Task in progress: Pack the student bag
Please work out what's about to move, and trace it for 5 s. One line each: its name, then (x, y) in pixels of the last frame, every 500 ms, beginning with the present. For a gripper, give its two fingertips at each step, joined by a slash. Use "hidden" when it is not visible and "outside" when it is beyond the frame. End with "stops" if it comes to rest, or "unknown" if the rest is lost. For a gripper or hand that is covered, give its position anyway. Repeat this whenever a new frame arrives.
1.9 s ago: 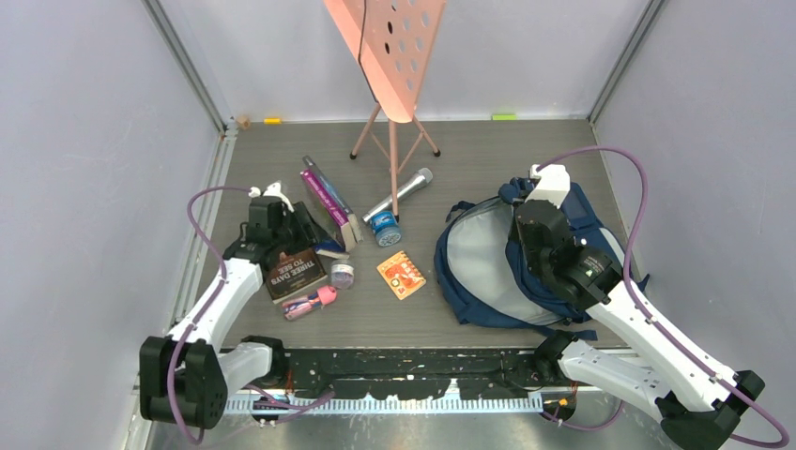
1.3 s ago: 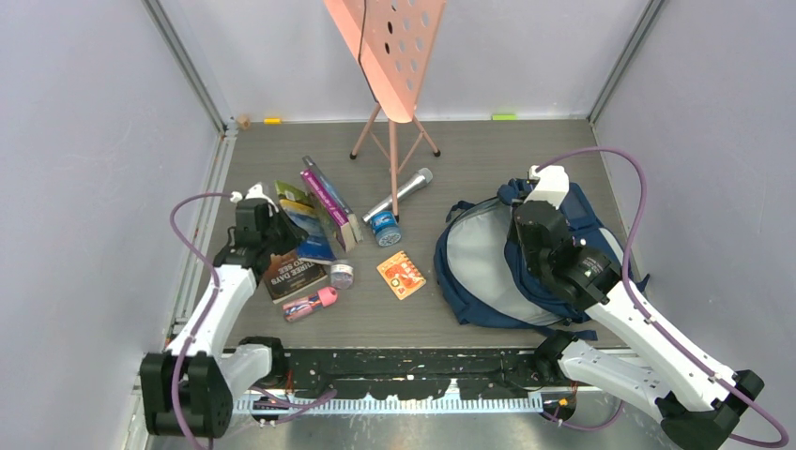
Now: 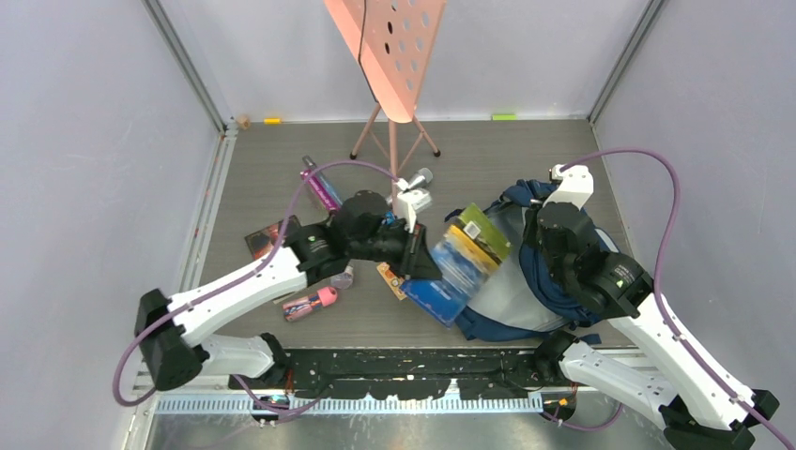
blue and yellow landscape book: (456, 265) (487, 265) (507, 259) (524, 248) (527, 247) (527, 247) (523, 250) stops
robot's left gripper: (438, 271)/(440, 272) (478, 275)/(480, 276) (500, 269)/(502, 269) (513, 259)/(515, 259) (500, 252)/(520, 258) (478, 248)/(503, 263) (413, 230)/(444, 248) (320, 208)/(349, 205) (326, 201)/(349, 198) (327, 199)/(349, 195) (330, 194)/(350, 191)

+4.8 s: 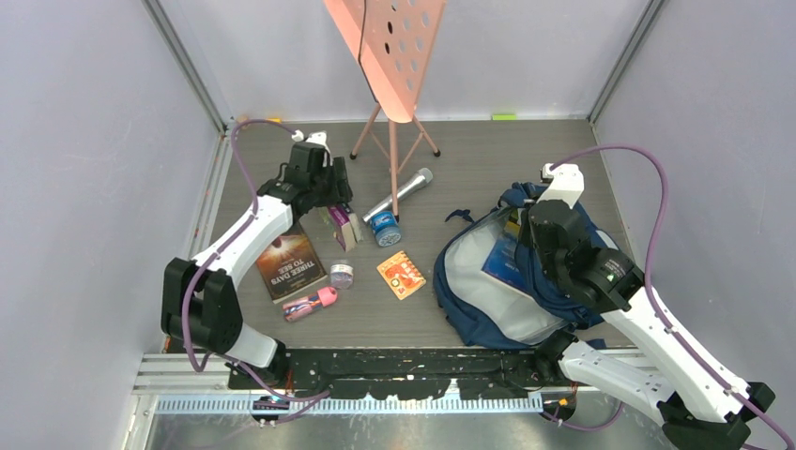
dark blue book: (332, 199) (337, 199) (341, 199) (342, 199) (343, 197) (345, 187) (358, 196) (408, 245) (476, 270) (509, 260) (525, 256)
robot's left gripper: (329, 196)/(350, 193) (332, 192)/(351, 190) (336, 190)/(352, 188) (340, 189)/(350, 187) (342, 193)/(350, 192) (342, 193)/(349, 192) (343, 184)/(350, 182) (407, 262)/(413, 261) (467, 273)/(473, 273) (500, 257)/(506, 257) (520, 259)/(527, 259)

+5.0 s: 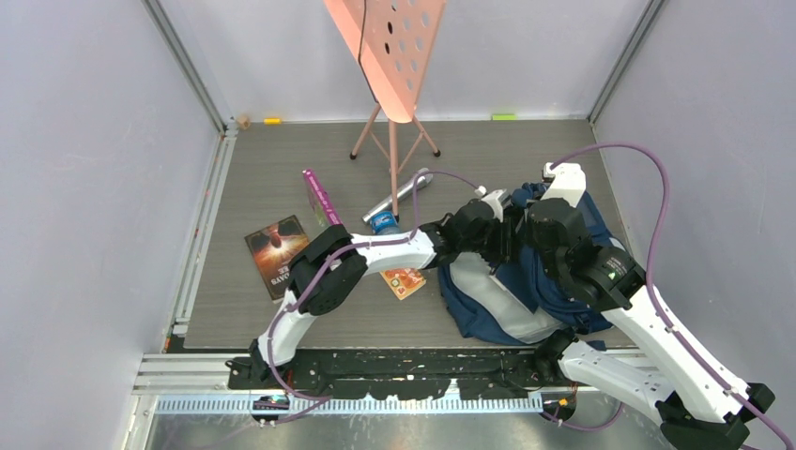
magenta book: (325, 210) (325, 210) (325, 210) (325, 210) (325, 210) (325, 210) (327, 210) (330, 210) (337, 208) (369, 206) (454, 276)
robot's left gripper: (522, 258)/(529, 258) (514, 247)/(531, 251) (492, 236)/(519, 252) (425, 202)/(462, 221) (326, 198)/(363, 204) (311, 204)/(346, 202) (315, 211)/(340, 209) (325, 212)/(333, 211) (327, 209)/(335, 209) (362, 208)/(369, 209) (449, 277)/(454, 280)

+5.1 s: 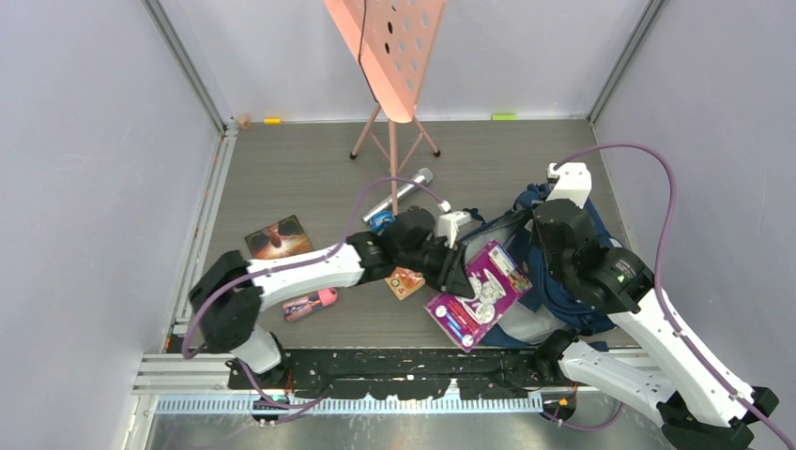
magenta book: (479, 296) (520, 276) (525, 267) (523, 269) (524, 269) (529, 264) stops
robot's left gripper: (468, 289)/(473, 293) (513, 275)/(518, 277) (505, 258)/(522, 264) (477, 268)/(504, 283) (474, 286)/(501, 309) (484, 282)/(501, 301) (495, 274)/(513, 294) (463, 253)/(493, 282) (340, 240)/(376, 246) (255, 271)/(285, 250) (259, 271)/(279, 248)

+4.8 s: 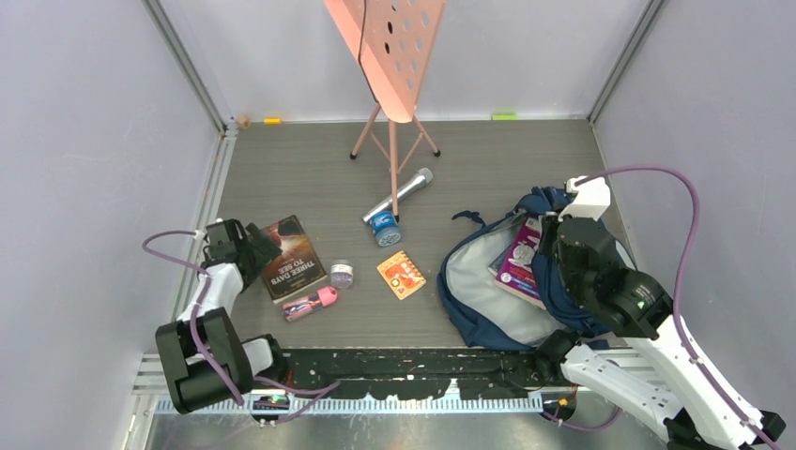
brown Three Days to See book: (286, 259) (297, 250) (310, 245) (312, 244) (314, 244) (317, 242) (317, 242) (304, 233) (303, 207) (342, 221) (392, 253)
robot's left gripper: (253, 279)/(277, 253) (270, 258)/(278, 249) (285, 253)/(286, 253) (283, 235)/(283, 234) (290, 238)/(292, 237) (294, 243)/(297, 238) (301, 241)/(304, 234) (309, 225)/(309, 224) (297, 189)/(297, 188) (343, 210)/(343, 209) (393, 238)/(394, 238)
robot's right gripper: (547, 218)/(551, 218) (548, 218)/(552, 219) (546, 218)/(550, 218) (521, 218)/(560, 220) (464, 209)/(500, 207) (465, 209)/(501, 206) (459, 208)/(494, 206) (455, 210)/(491, 207) (454, 211)/(490, 211) (434, 216)/(465, 218) (442, 229)/(474, 232)

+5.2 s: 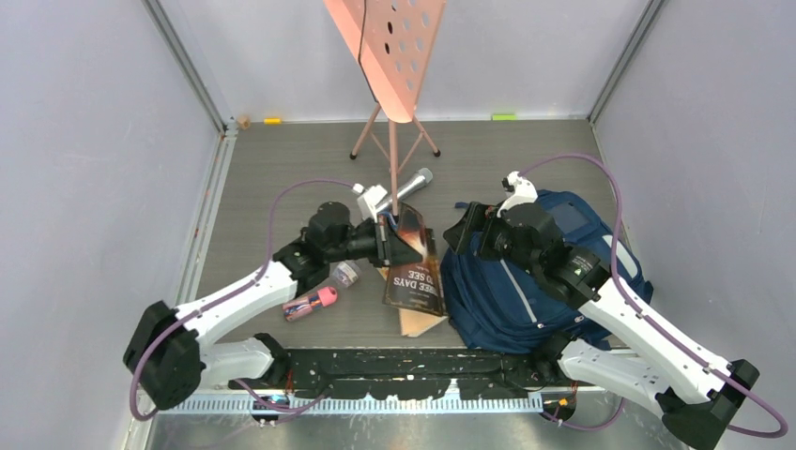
brown Three Days to See book: (414, 266) (431, 270) (429, 282) (430, 285) (427, 288) (424, 291) stops
robot's left gripper: (421, 255)/(421, 255) (430, 266)/(431, 266) (428, 277)/(428, 277) (426, 283)/(426, 283) (424, 287)/(425, 288) stops
robot's right gripper: (446, 234)/(478, 236) (449, 247)/(481, 250) (446, 269)/(472, 273) (449, 262)/(471, 265) (440, 259)/(455, 261) (437, 268)/(451, 268) (453, 273)/(469, 275) (446, 286)/(459, 287) (449, 286)/(462, 289) (438, 282)/(449, 284) (428, 284)/(436, 285)

